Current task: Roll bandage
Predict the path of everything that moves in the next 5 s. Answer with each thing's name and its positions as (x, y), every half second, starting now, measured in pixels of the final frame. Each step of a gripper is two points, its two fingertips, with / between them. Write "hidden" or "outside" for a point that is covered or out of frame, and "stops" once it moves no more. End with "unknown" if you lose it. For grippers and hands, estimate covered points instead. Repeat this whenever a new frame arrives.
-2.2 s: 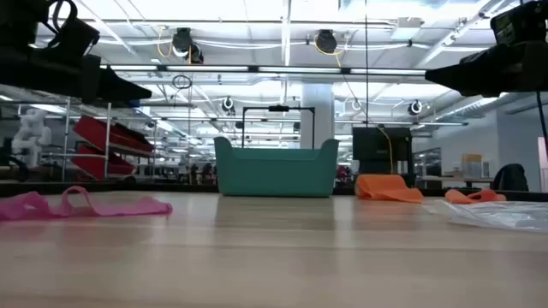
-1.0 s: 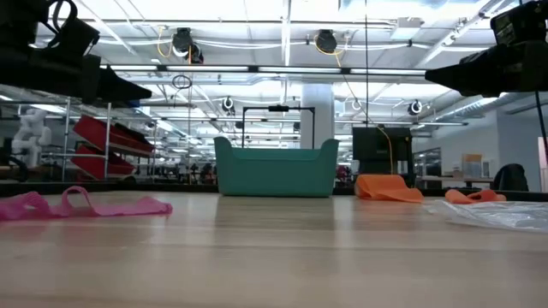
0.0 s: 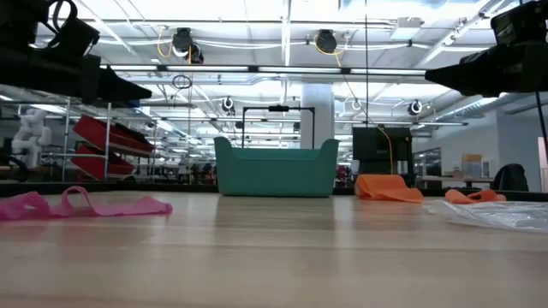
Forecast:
robot's left gripper: (149, 96)/(150, 96) (149, 96)/(150, 96) (149, 96)/(150, 96) (150, 87)/(151, 87) (153, 74)/(153, 74) (153, 57)/(153, 56) (157, 62)/(157, 61) (168, 77)/(169, 76) (187, 63)/(187, 61) (215, 82)/(215, 81) (230, 72)/(231, 71)
robot's right gripper: (425, 77)/(425, 77) (425, 75)/(425, 75) (420, 77)/(420, 77) (413, 90)/(412, 92) (409, 84)/(407, 99) (397, 83)/(396, 96) (394, 94)/(395, 103) (381, 105)/(385, 113) (376, 111)/(377, 120) (395, 137)/(398, 143) (402, 177)/(408, 177)

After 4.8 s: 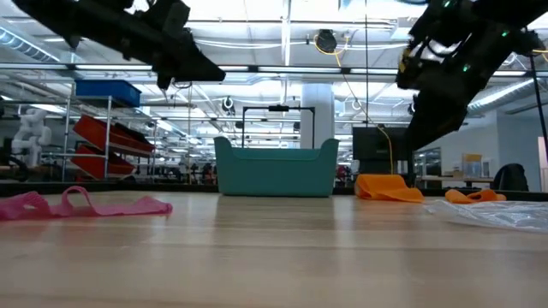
orange bandage: (411, 190) (411, 190) (411, 188) (401, 177) (431, 172) (462, 173) (467, 188) (467, 188) (467, 188) (467, 188) (446, 189)
robot's left gripper: (224, 77)/(225, 76) (231, 69)/(232, 68) (232, 58)/(233, 57) (239, 77)/(240, 77) (270, 96)/(270, 96) (272, 98)/(273, 97) (271, 101)/(272, 101) (273, 101)/(274, 100) (266, 122)/(266, 122) (264, 125)/(264, 125) (262, 134)/(262, 134)
robot's right gripper: (402, 153)/(405, 156) (398, 196)/(405, 194) (406, 202)/(406, 201) (401, 146)/(401, 146) (428, 109)/(428, 109) (474, 126)/(474, 126) (461, 121)/(461, 124) (397, 134)/(400, 134) (393, 172)/(399, 173) (392, 190)/(400, 193) (387, 184)/(389, 186)

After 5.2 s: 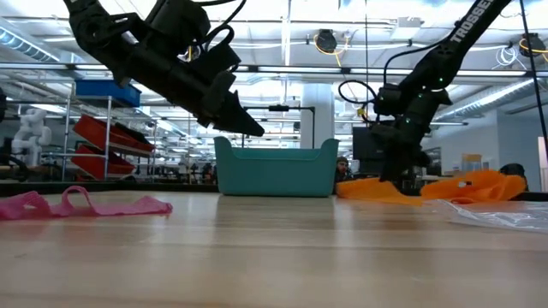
orange bandage: (437, 189) (430, 189) (429, 187) (435, 189) (435, 189) (434, 189) (431, 188) (414, 182) (399, 170) (393, 133) (384, 121)
robot's left gripper: (262, 133)/(263, 133) (261, 134)/(262, 134) (262, 129)/(263, 129) (266, 121)/(267, 121) (269, 115)/(269, 114) (268, 115)/(269, 115) (268, 115)/(269, 115) (267, 119)/(268, 118) (280, 87)/(281, 87) (309, 27)/(310, 26) (317, 27)/(318, 28)
robot's right gripper: (382, 183)/(383, 183) (383, 184)/(383, 184) (386, 134)/(386, 134) (404, 147)/(406, 148) (405, 178)/(419, 182) (397, 188)/(408, 191) (386, 189)/(395, 193) (387, 185)/(388, 185) (389, 121)/(389, 121) (408, 51)/(408, 51) (402, 51)/(402, 51)

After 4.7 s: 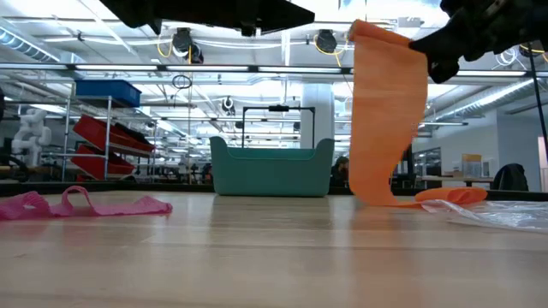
orange bandage: (390, 118) (380, 123) (371, 126) (369, 124) (363, 124) (356, 118) (346, 107) (331, 101) (332, 110) (331, 113) (326, 111)
robot's left gripper: (312, 18)/(313, 17) (322, 44)/(324, 48) (323, 41)/(327, 46) (324, 42)/(326, 48) (319, 51)/(320, 52) (322, 48)/(322, 48) outside outside (288, 4)/(289, 4) (295, 33)/(295, 33) (293, 22)/(293, 22)
robot's right gripper: (408, 50)/(408, 50) (391, 62)/(391, 62) (389, 64)/(389, 64) (379, 62)/(379, 62) (379, 53)/(379, 53) (384, 25)/(379, 33) (396, 4)/(390, 13) (395, 45)/(392, 51) (414, 68)/(406, 73) (409, 100)/(409, 98) (372, 76)/(372, 76)

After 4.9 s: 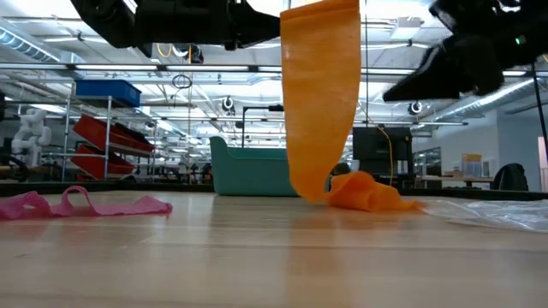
orange bandage: (327, 110) (322, 113) (319, 115) (317, 108) (313, 104) (314, 107) (328, 100) (334, 95) (329, 100) (332, 110) (339, 117)
robot's left gripper: (293, 25)/(293, 25) (291, 22)/(292, 22) (285, 19)/(285, 19) outside outside outside (274, 27)/(274, 27) (279, 71)/(279, 71) (281, 91)/(281, 92) (284, 79)/(284, 79) (292, 57)/(292, 57)
robot's right gripper: (382, 94)/(381, 92) (350, 62)/(347, 75) (339, 78)/(336, 87) (348, 49)/(343, 65) (328, 89)/(328, 92) (321, 85)/(319, 91) (325, 77)/(324, 77) outside outside outside (327, 61)/(329, 73)

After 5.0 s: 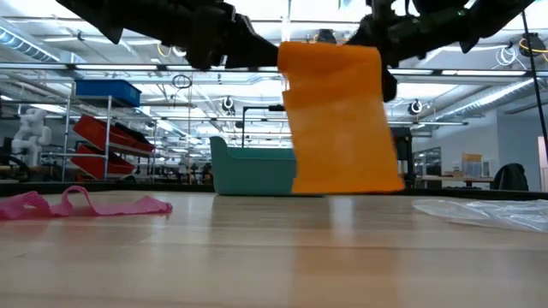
orange bandage: (339, 117) (337, 75) (333, 59) (330, 77) (327, 82) (315, 75) (331, 75) (344, 77) (341, 85) stops
robot's left gripper: (292, 57)/(292, 57) (297, 25)/(297, 25) (289, 19)/(289, 18) (287, 29)/(287, 29) (282, 49)/(282, 49) (282, 73)/(282, 73) (295, 4)/(295, 4) outside outside outside (285, 1)/(285, 1)
robot's right gripper: (327, 61)/(329, 73) (375, 46)/(370, 58) (398, 26)/(382, 48) (360, 72)/(353, 87) (376, 47)/(376, 48) outside (354, 16)/(352, 25) (366, 67)/(366, 73) (384, 60)/(378, 79) (387, 71)/(380, 82) (378, 81)/(378, 84)

